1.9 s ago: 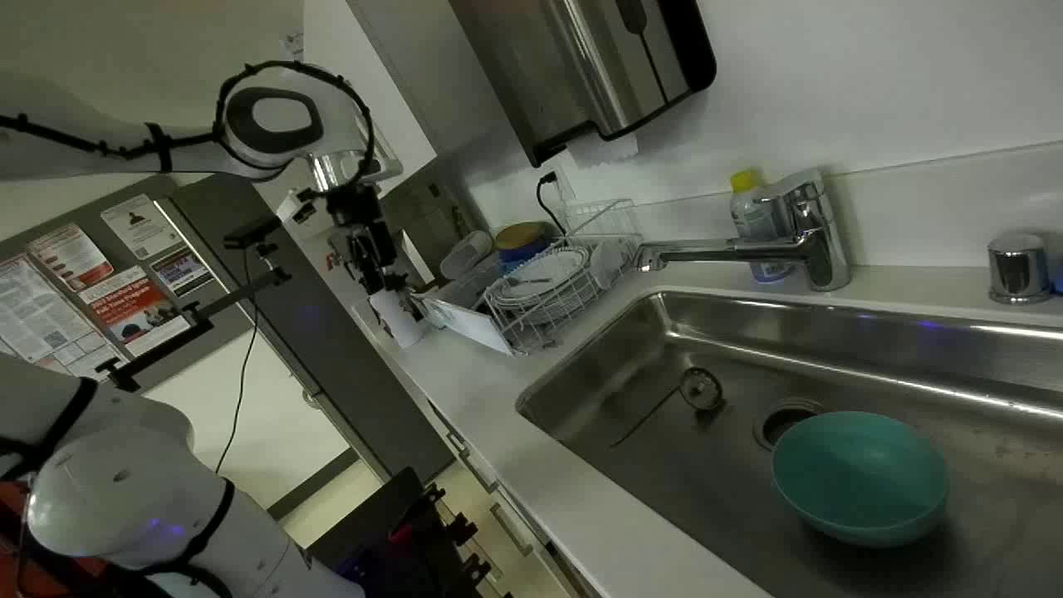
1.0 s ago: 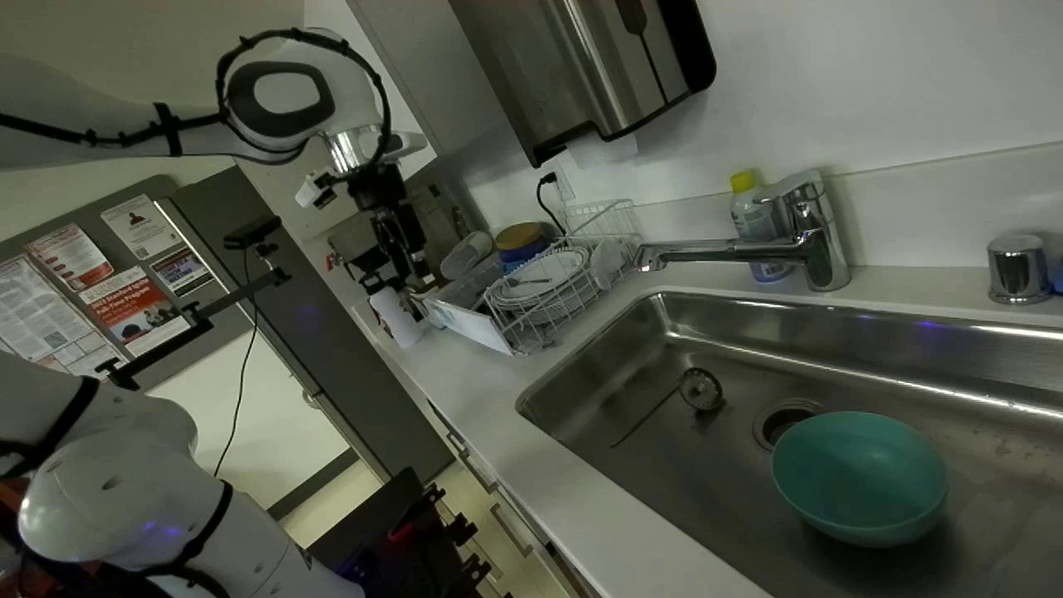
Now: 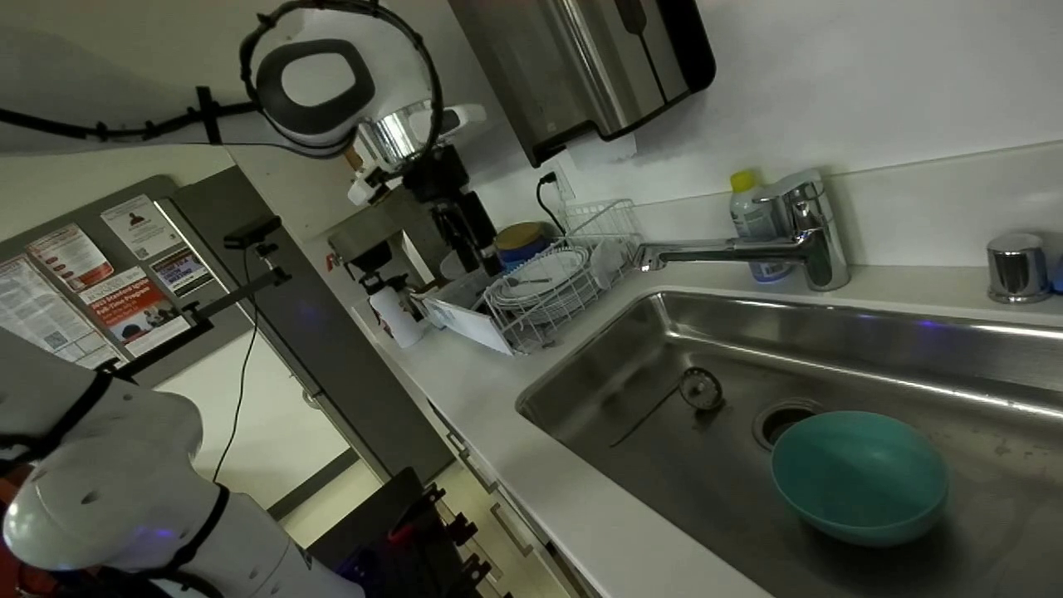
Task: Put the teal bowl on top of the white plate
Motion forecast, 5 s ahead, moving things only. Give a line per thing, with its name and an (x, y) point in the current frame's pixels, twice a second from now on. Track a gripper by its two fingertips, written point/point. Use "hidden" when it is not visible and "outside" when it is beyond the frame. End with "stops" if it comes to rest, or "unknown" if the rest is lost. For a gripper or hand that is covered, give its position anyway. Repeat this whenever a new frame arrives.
teal bowl: (859, 478) (859, 478) (859, 478) (859, 478) (859, 478) (859, 478) (859, 478) (859, 478) (877, 467) (880, 464) (839, 462)
gripper: (497, 272)/(474, 270) (624, 284)/(582, 288) (713, 332)/(655, 331) (726, 349)/(666, 345) (745, 368)/(685, 357) (795, 407)/(734, 386) (820, 432)/(762, 404) (830, 443)/(796, 425) (825, 429)/(820, 426) (812, 430)/(809, 429) (761, 439)/(758, 439)

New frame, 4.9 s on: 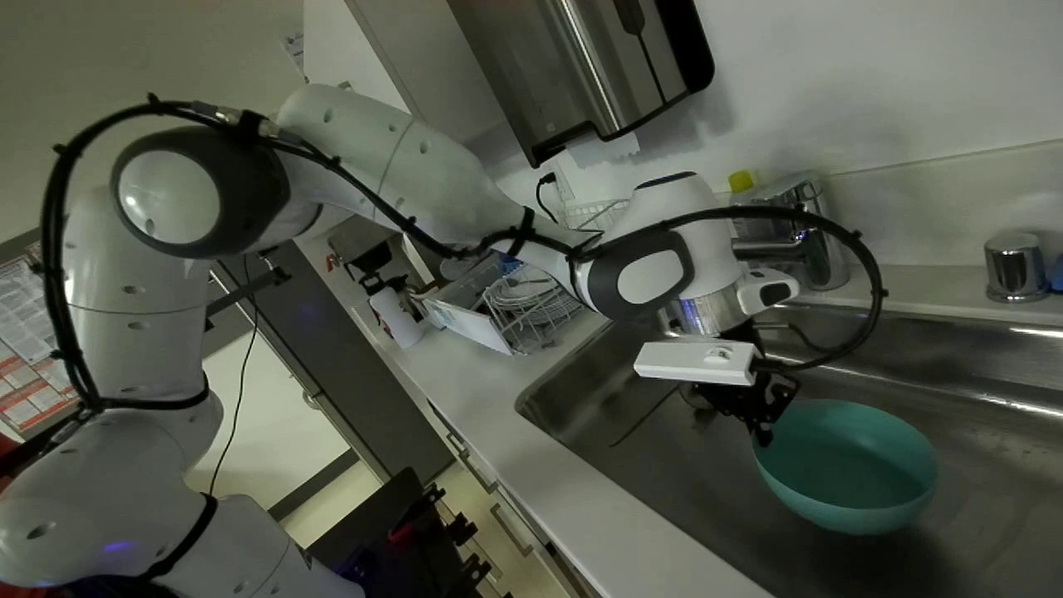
teal bowl: (845, 465) (798, 442) (793, 428) (744, 360) (649, 297) (566, 252) (538, 244) (513, 244) (460, 234) stops
gripper: (768, 441)/(764, 440) (712, 433)/(708, 433) (716, 436)/(713, 437) (691, 375)/(688, 376) (604, 338)/(602, 340) (533, 294)/(532, 296) (512, 284)/(511, 286) (492, 280)/(491, 282) (450, 263)/(450, 265) (452, 252)/(452, 253) (459, 255)/(459, 257)

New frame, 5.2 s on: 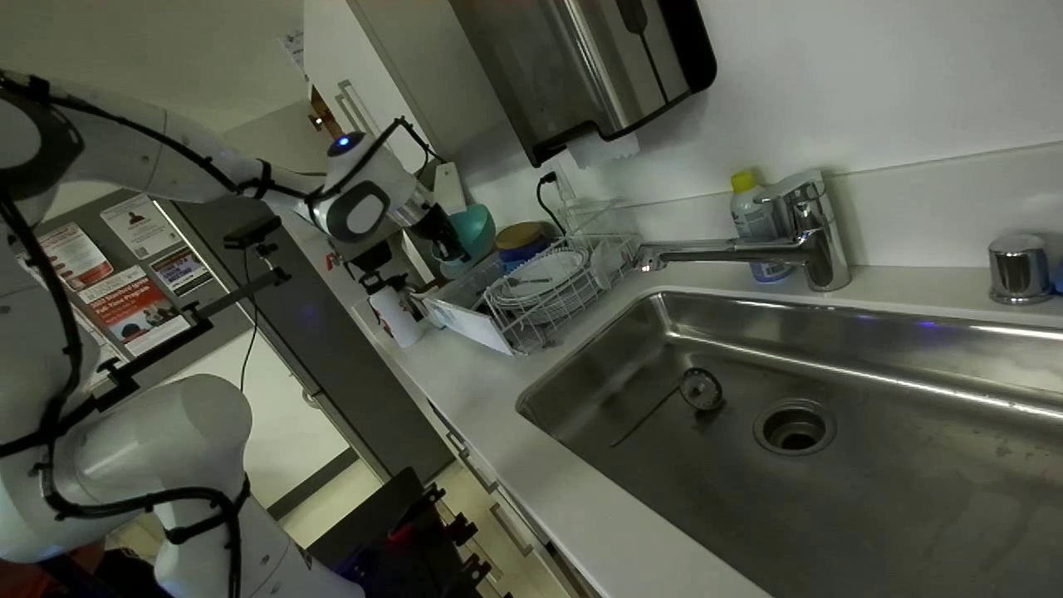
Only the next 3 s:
teal bowl: (463, 236) (476, 240) (494, 247) (514, 256) (534, 265) stops
gripper: (467, 257)/(467, 259) (478, 259)/(478, 260) (512, 272)/(512, 273) (527, 273)/(528, 274) (508, 253)/(512, 267) (491, 233)/(494, 259) (480, 218)/(477, 249)

